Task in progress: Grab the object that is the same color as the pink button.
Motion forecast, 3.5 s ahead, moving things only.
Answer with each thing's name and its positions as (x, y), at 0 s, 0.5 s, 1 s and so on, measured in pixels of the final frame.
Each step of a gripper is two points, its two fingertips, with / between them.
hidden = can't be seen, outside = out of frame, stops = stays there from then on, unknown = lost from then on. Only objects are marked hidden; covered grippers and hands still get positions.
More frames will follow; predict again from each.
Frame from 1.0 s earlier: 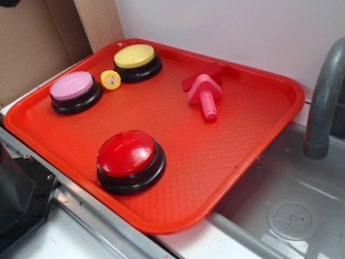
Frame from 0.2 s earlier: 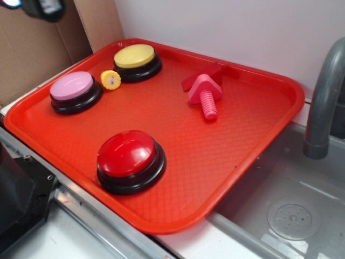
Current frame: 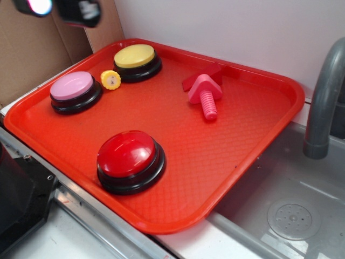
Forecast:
pink plastic toy bolt: (206, 94) (206, 94) (206, 94) (208, 94) (216, 93) (208, 84) (156, 51) (88, 33)
robot's right gripper: (53, 18)/(93, 24) (130, 48)/(179, 45) (180, 86)/(225, 78) (198, 109)/(239, 101) (206, 107)/(235, 102) (203, 102)/(225, 103) (165, 64)/(185, 70) (87, 44)/(105, 50)

